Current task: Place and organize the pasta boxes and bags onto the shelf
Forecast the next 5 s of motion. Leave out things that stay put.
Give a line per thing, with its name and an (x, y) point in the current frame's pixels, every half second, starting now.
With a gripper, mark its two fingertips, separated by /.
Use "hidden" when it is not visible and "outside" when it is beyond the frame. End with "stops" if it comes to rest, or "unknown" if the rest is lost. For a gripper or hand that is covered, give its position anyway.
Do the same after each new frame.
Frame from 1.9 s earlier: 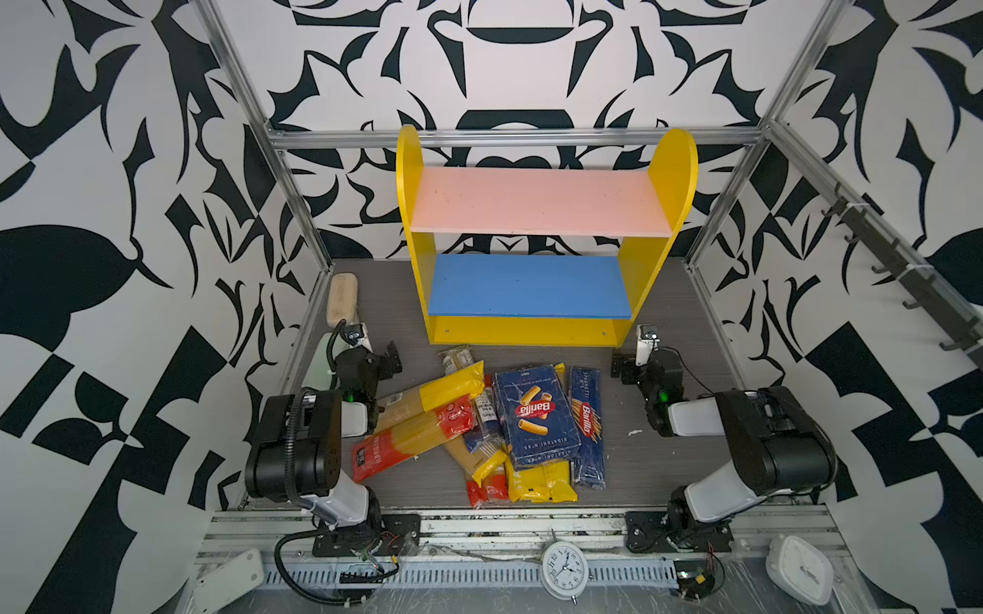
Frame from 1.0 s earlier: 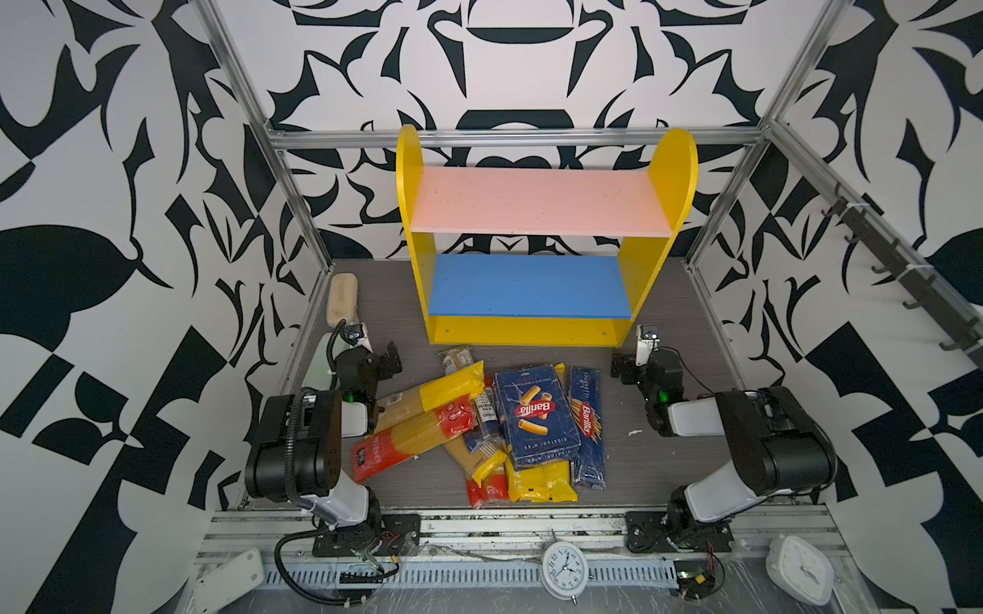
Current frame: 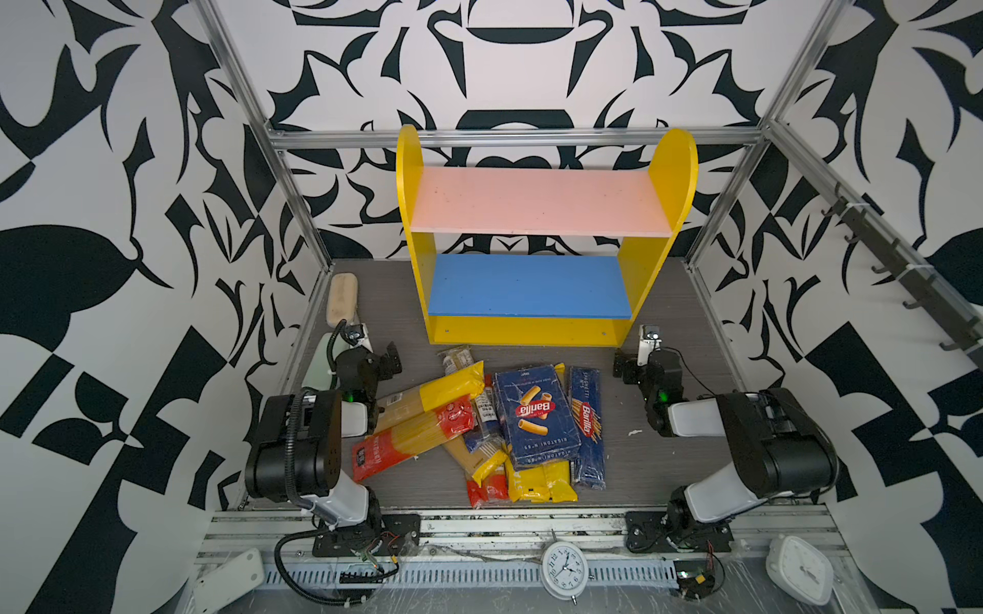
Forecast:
robot's left gripper: (354, 350)/(391, 343) (358, 327)/(394, 321) (394, 331)/(432, 327) (430, 364)/(468, 361) (437, 366)/(478, 363) (448, 353)/(489, 352) (448, 352)/(490, 351) (459, 358)/(499, 358) (458, 371)/(497, 369) (457, 382)/(495, 380) (463, 388)/(497, 386)
robot's right gripper: (618, 350)/(657, 351) (632, 331)/(675, 341) (596, 369)/(632, 379) (583, 400)/(616, 411) (571, 417)/(602, 426) (561, 422)/(592, 430) (557, 426)/(588, 434) (552, 431)/(584, 438) (545, 436)/(578, 440) (539, 437)/(573, 439) (536, 436)/(571, 438)

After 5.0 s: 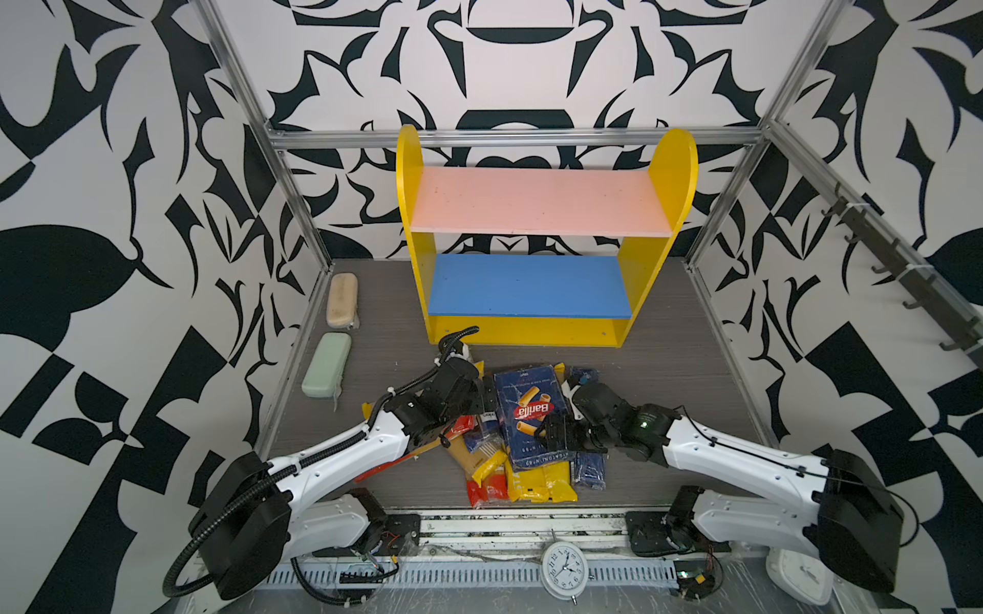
blue Barilla pasta box: (536, 414) (536, 414) (536, 414) (537, 414) (537, 413) (539, 412) (533, 409) (532, 407) (534, 407) (537, 405) (531, 386)
robot's left gripper: (463, 388)/(497, 386) (484, 390)/(510, 391) (489, 391)/(513, 391) (494, 391)/(516, 389) (497, 389)/(518, 387) (504, 384)/(525, 383) (499, 382)/(527, 381) (473, 364)/(507, 363) (444, 366)/(488, 363) (430, 370)/(475, 366) (408, 372)/(454, 367)
robot's right gripper: (536, 436)/(571, 438) (538, 432)/(570, 436) (539, 431)/(567, 436) (535, 431)/(561, 437) (534, 428)/(558, 436) (534, 425)/(557, 435) (540, 420)/(552, 427) (540, 417)/(550, 424) (544, 418)/(553, 424) (548, 419)/(557, 426) (543, 399)/(552, 404)

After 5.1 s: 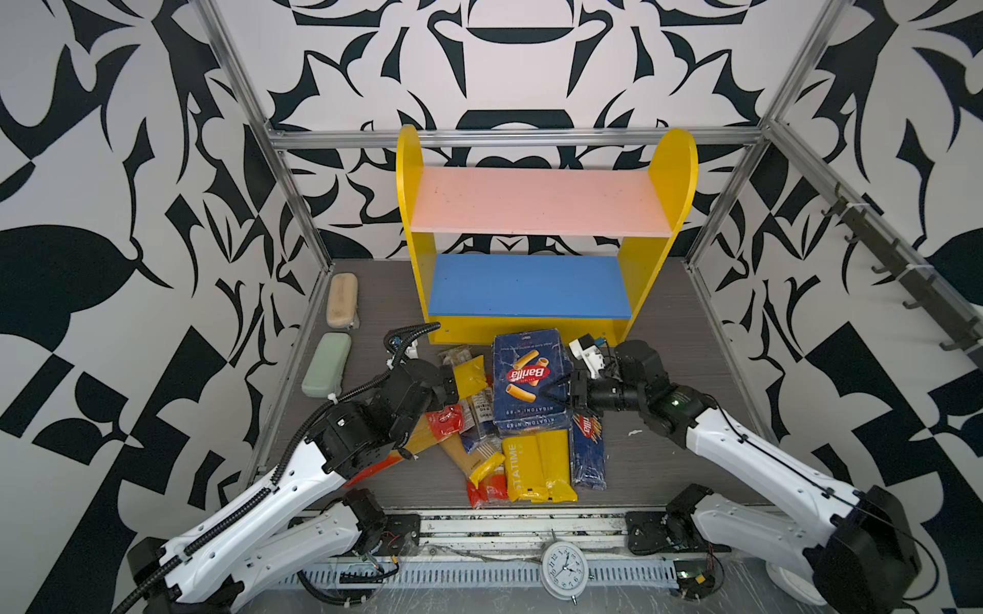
blue Barilla pasta box: (530, 381) (511, 335) (497, 289) (476, 274) (472, 276) (472, 276) stops
robot's left gripper: (405, 373)/(451, 368) (394, 379)/(440, 373) (386, 381)/(434, 375) (392, 376)/(440, 371) (395, 375)/(442, 370) (396, 375)/(443, 369) (397, 377)/(444, 372) (396, 379)/(442, 373) (396, 382)/(441, 376) (408, 389)/(452, 382) (411, 388)/(454, 381)
robot's right gripper: (540, 392)/(549, 397) (521, 342)/(529, 348) (507, 293)/(513, 301) (481, 273)/(491, 287) (490, 278)/(507, 290) (502, 286)/(518, 293) (492, 283)/(505, 289) (502, 295)/(520, 301) (533, 363)/(558, 361) (566, 425)/(597, 421) (580, 449)/(614, 447)

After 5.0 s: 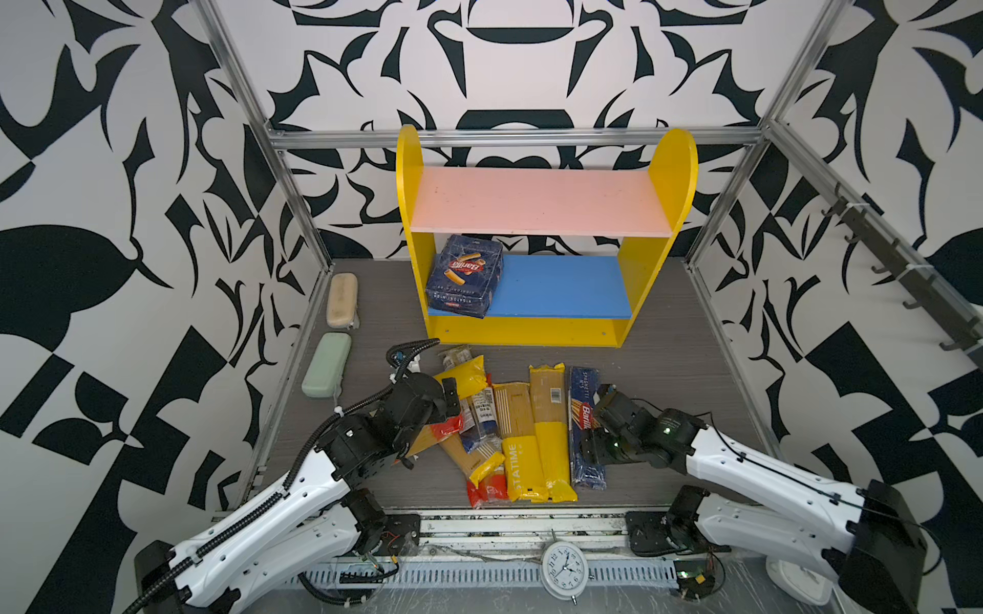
narrow blue spaghetti pack: (587, 427) (587, 427) (587, 427) (590, 429) (590, 429) (584, 416) (576, 383) (565, 337) (545, 302) (524, 281) (523, 281)
robot's right gripper: (580, 449)/(614, 447) (573, 454)/(607, 451) (572, 456)/(600, 455) (585, 456)/(603, 456) (583, 458)/(598, 458) (581, 446)/(595, 446) (570, 417)/(584, 415) (557, 360)/(571, 360) (542, 316)/(555, 318) (514, 286)/(537, 289) (527, 294)/(552, 298)

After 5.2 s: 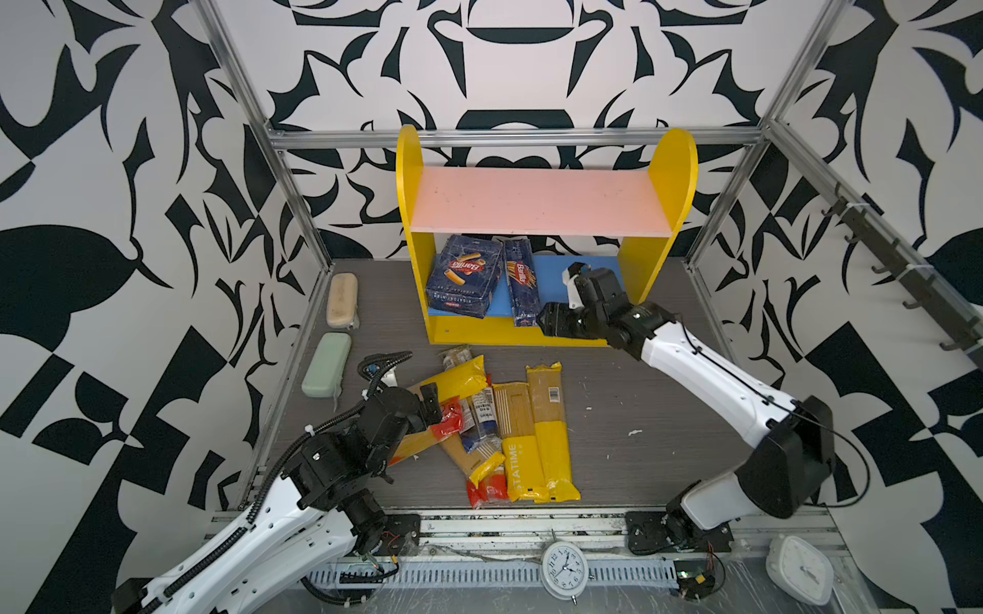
yellow spaghetti bag: (551, 433) (551, 433) (552, 433) (552, 432) (553, 432) (561, 425) (567, 421) (565, 420) (559, 413) (565, 420) (583, 420)
robot's right gripper: (537, 320)/(563, 322) (552, 409)/(580, 406) (561, 447)/(590, 442) (543, 457)/(573, 451) (540, 451)/(567, 446) (559, 435)/(587, 432) (562, 442)/(596, 437) (561, 461)/(596, 451) (563, 452)/(577, 449) (566, 457)/(577, 455) (587, 460)/(597, 459)

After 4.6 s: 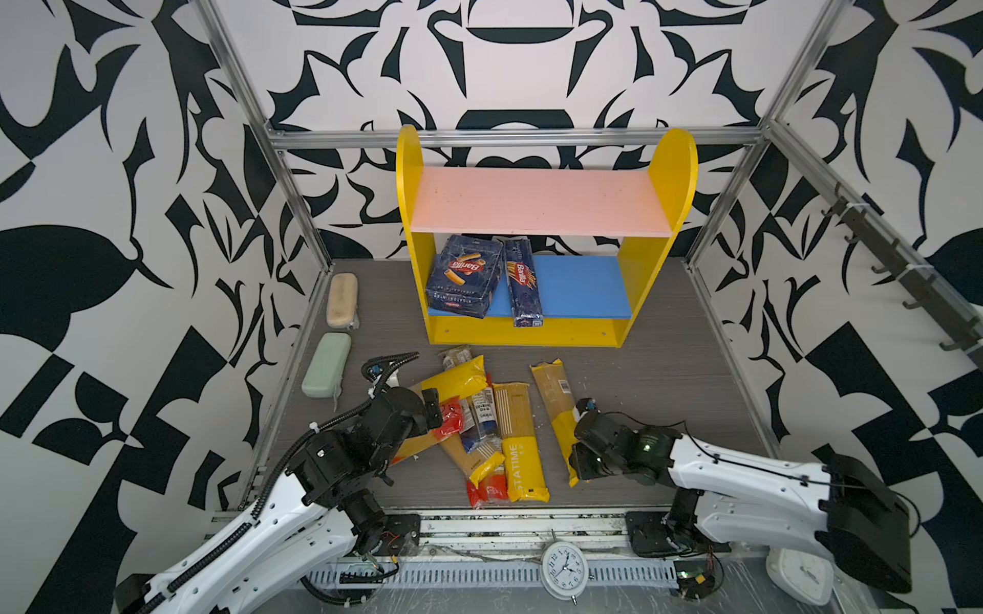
yellow spaghetti bag: (567, 422) (587, 419) (590, 391) (586, 355) (577, 306) (564, 278) (558, 286) stops
robot's right gripper: (571, 460)/(581, 459) (590, 460)/(599, 460) (597, 442)/(607, 441) (591, 395)/(601, 395) (573, 337)/(583, 336) (561, 310)/(571, 311) (550, 297)/(571, 298) (558, 307)/(581, 309) (561, 371)/(584, 370) (558, 419)/(581, 417) (555, 421)/(577, 419)

